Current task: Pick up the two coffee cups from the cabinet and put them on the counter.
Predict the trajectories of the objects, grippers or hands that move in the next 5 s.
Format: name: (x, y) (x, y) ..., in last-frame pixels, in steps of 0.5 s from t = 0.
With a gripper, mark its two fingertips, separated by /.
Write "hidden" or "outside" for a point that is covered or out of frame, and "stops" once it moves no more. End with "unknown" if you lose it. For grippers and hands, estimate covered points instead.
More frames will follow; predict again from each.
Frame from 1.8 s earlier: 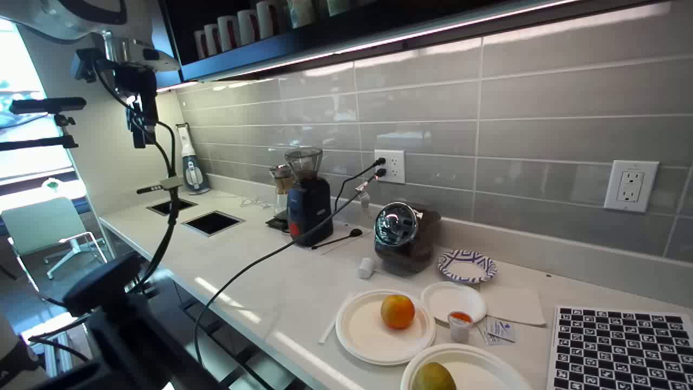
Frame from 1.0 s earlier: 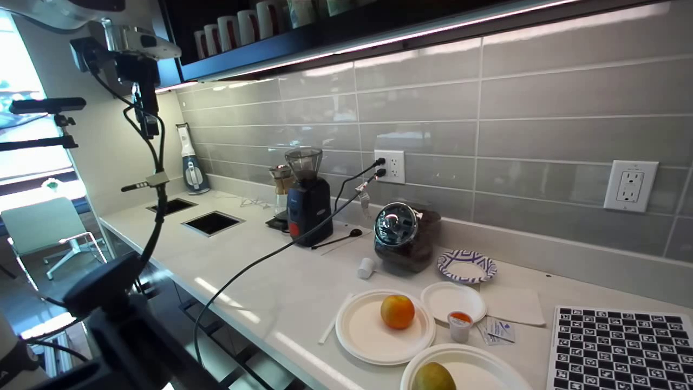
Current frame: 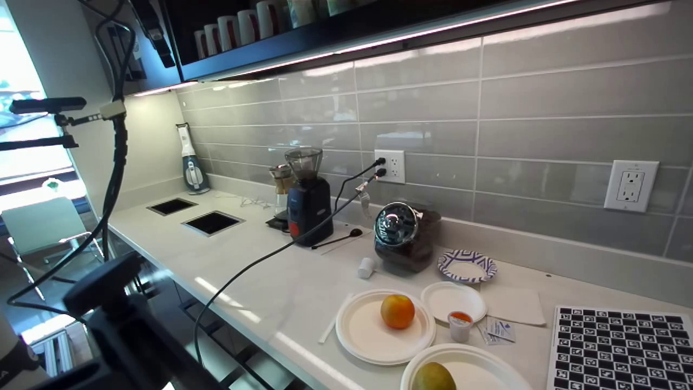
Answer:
gripper: (167, 53)/(172, 65) (167, 53)/(172, 65) (179, 20)/(185, 39) outside outside outside outside outside outside outside outside

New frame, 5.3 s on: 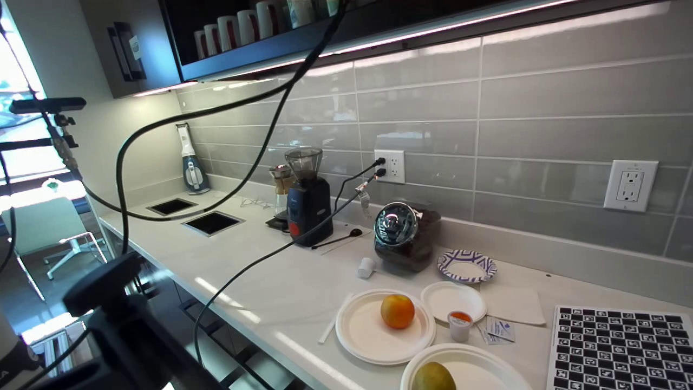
patterned paper coffee cup: (301, 5) (301, 5) (301, 5) (301, 5) (302, 5) (304, 4) hidden hidden hidden hidden (255, 20)
patterned paper coffee cup: (338, 0) (338, 0) (338, 0) (338, 0) (334, 0) (330, 1) hidden hidden hidden hidden (279, 15)
gripper: outside outside outside outside outside outside outside outside outside outside (273, 1)/(272, 2)

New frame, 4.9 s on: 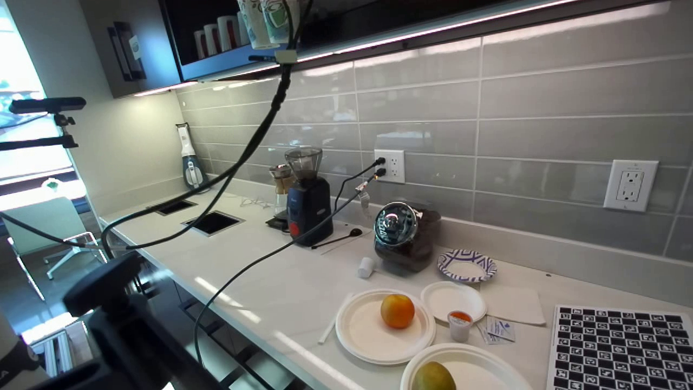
patterned paper coffee cup: (257, 18) (253, 26) (256, 49) (258, 101) (270, 158) (274, 173) (281, 188) (293, 208) (304, 226) (310, 241) (311, 252)
patterned paper coffee cup: (279, 13) (277, 21) (279, 47) (278, 104) (288, 161) (294, 176) (301, 191) (312, 212) (321, 231) (329, 246) (328, 258)
gripper: outside (269, 2)/(267, 3) (273, 33)/(272, 34) (273, 91)/(272, 91) (283, 145)/(281, 145) (293, 171)/(291, 171) (293, 174)/(292, 174) (310, 200)/(309, 200) (318, 217)/(317, 217) (324, 232)/(323, 232) (323, 245)/(322, 244)

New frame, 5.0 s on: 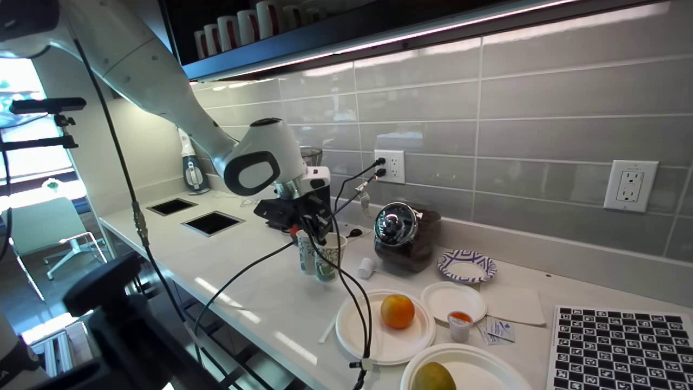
patterned paper coffee cup: (311, 252) (312, 256) (311, 262) stops
gripper: (323, 245)/(322, 244) (324, 249)/(323, 249) (325, 253)/(321, 251) (331, 255)/(315, 249) (333, 255)/(312, 248) (336, 250)/(315, 242) (340, 247)/(320, 237) (341, 255)/(324, 240) (340, 262)/(326, 245) (338, 272)/(325, 253) (338, 273)/(330, 260)

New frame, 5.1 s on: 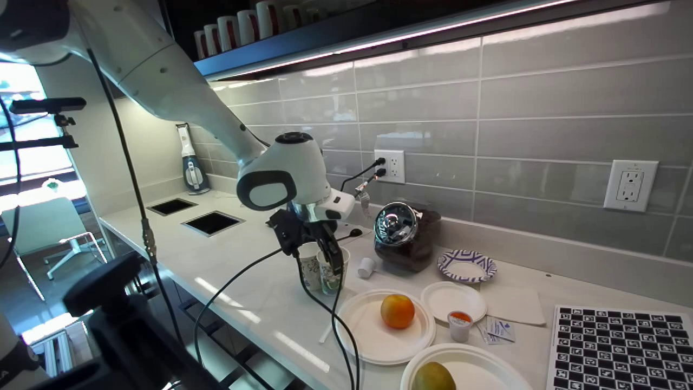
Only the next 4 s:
gripper: (338, 273)/(330, 261) (336, 269)/(335, 268) (343, 268)/(342, 267) (344, 271)/(341, 266) (348, 274)/(338, 258) (353, 264)/(338, 247) (343, 249)/(325, 236) (327, 236)/(306, 226) (322, 233)/(301, 224)

